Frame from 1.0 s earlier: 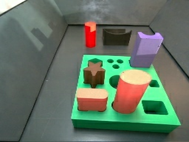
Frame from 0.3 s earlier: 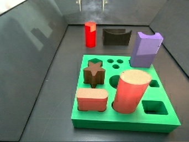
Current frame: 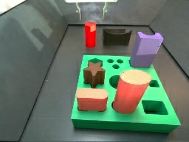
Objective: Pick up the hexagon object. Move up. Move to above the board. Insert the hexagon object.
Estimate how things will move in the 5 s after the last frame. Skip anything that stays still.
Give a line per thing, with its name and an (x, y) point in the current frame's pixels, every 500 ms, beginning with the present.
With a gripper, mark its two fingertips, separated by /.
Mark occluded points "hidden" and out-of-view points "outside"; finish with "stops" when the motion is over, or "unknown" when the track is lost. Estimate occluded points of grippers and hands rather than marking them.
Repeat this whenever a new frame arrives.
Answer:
red hexagonal peg: (90, 35) (90, 35) (90, 35) (91, 32) (92, 29) (92, 18) (93, 6) hidden hidden hidden hidden
gripper: (102, 20)/(83, 20) (101, 34)/(82, 35) (95, 35)/(87, 36) (96, 36)/(88, 36) (97, 30)/(88, 30) (97, 20)/(88, 20) (99, 5)/(89, 4) outside outside outside outside

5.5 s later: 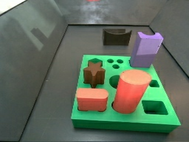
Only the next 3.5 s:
red hexagonal peg: (93, 0) (91, 12) (92, 27) (94, 40) (96, 48) (96, 50) (96, 51) (96, 53)
gripper: outside (99, 4)/(83, 3) (100, 30)/(86, 29) (102, 43)/(89, 43) (103, 50)/(91, 50) (103, 51)/(91, 51) (103, 51)/(91, 51) (103, 55)/(91, 55)

